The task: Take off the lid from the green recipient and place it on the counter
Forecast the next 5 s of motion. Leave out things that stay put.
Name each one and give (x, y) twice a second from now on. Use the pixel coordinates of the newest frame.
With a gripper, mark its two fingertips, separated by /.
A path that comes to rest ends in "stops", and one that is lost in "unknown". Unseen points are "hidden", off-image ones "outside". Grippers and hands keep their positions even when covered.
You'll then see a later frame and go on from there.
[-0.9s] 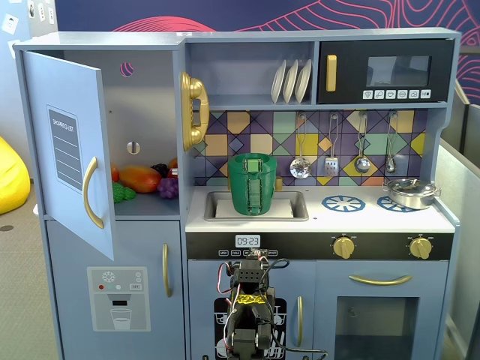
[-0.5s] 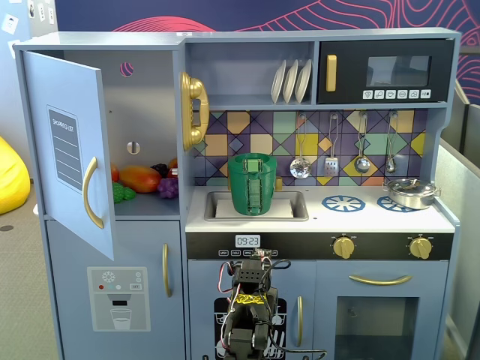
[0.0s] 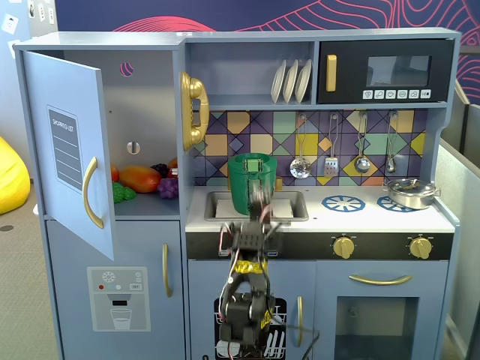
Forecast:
green lid: (253, 162) (253, 162) (253, 162) (253, 162) (253, 162) (259, 147) (308, 180) (338, 203) (339, 207) stops
black robot gripper: (247, 222)/(272, 226) (236, 178)/(270, 179) (235, 172)/(269, 171) (240, 166)/(264, 166) (245, 165)/(259, 165) (249, 151)/(263, 151) (293, 181)/(305, 184) (320, 202)/(332, 207) (305, 212)/(320, 217) (265, 223)/(287, 229) (246, 266)/(264, 268)

